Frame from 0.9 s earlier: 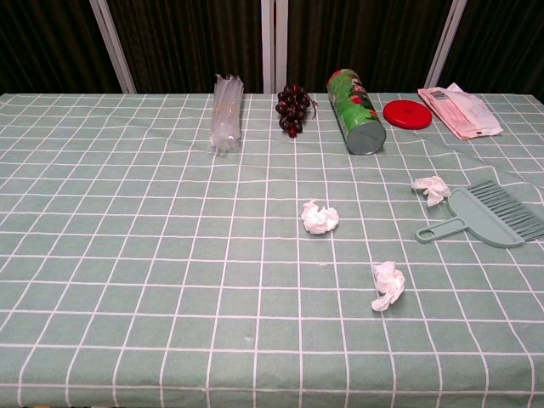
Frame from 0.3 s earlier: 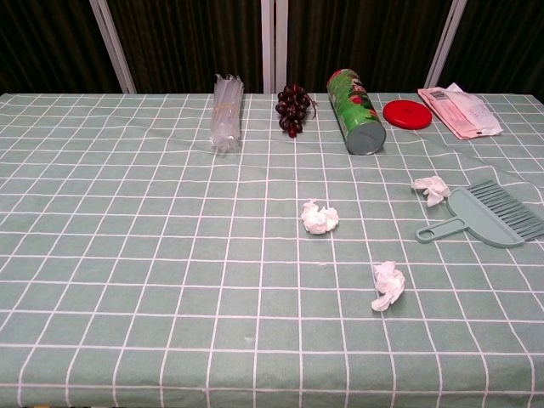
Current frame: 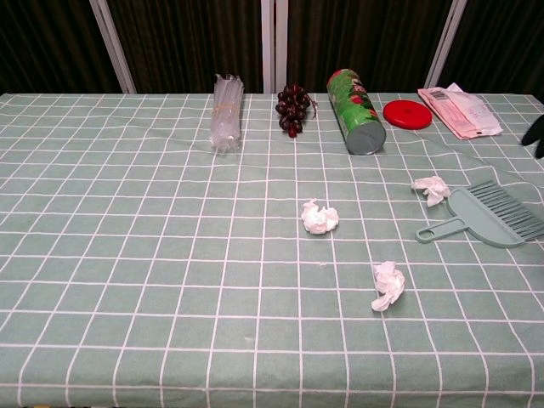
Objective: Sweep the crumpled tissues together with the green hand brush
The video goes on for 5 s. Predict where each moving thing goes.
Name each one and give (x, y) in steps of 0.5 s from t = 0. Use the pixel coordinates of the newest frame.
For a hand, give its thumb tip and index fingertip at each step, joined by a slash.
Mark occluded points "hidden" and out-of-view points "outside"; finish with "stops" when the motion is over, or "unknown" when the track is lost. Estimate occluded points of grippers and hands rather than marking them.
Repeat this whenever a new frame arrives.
green hand brush: (486, 216) (486, 216) (486, 216) (485, 216) (486, 208) (498, 176) (476, 158) (408, 174) (378, 168) (401, 146) (442, 276)
crumpled white tissue: (431, 190) hidden (431, 190) hidden (426, 190) (426, 190) (426, 190) (396, 196) (360, 207) (339, 215) (339, 215)
round crumpled white tissue: (320, 218) (320, 218) (320, 218) (320, 218) (320, 218) (320, 218) (320, 218) (320, 218) (314, 223) (310, 227) (310, 227)
silver and black robot hand: (542, 204)/(537, 156) (444, 250)/(410, 220) (438, 240)/(415, 221) (435, 241)/(415, 226) (434, 228)/(417, 214) (455, 171)/(440, 154) (447, 128)/(438, 113) (376, 144)/(366, 130) (347, 136)/(334, 119) (378, 101)/(359, 78) (437, 250)/(400, 246)

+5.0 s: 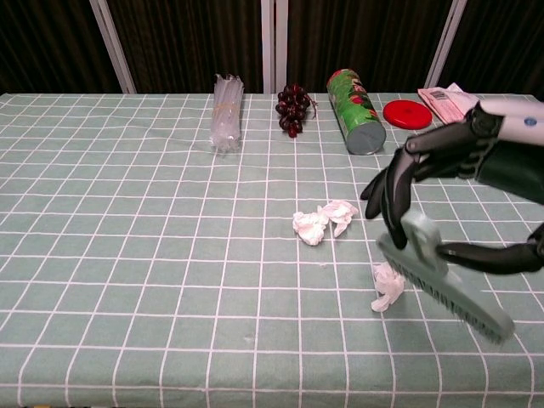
green hand brush: (442, 276) (440, 299) (389, 261) (350, 206) (368, 176) (366, 162) (369, 158) (341, 170) (331, 157) (414, 175) (456, 196)
crumpled white tissue: (339, 215) (339, 215) (335, 212) (314, 197) (303, 192) (299, 190) (299, 190) (298, 190) (288, 193) stops
round crumpled white tissue: (310, 227) (310, 227) (309, 226) (304, 221) (305, 218) (305, 218) (305, 218) (305, 218) (298, 222) stops
elongated crumpled white tissue: (388, 286) (402, 276) hidden hidden (358, 169) (358, 177) (358, 182) (334, 191) (318, 202) stops
silver and black robot hand: (437, 250)/(400, 246) (417, 298)/(390, 279) (349, 279)/(332, 260) (311, 209)/(298, 189) (333, 148)/(319, 128) (337, 113)/(324, 90) (335, 115)/(323, 97) (303, 136)/(292, 122) (299, 116)/(286, 97) (371, 163)/(359, 148) (416, 211)/(384, 180)

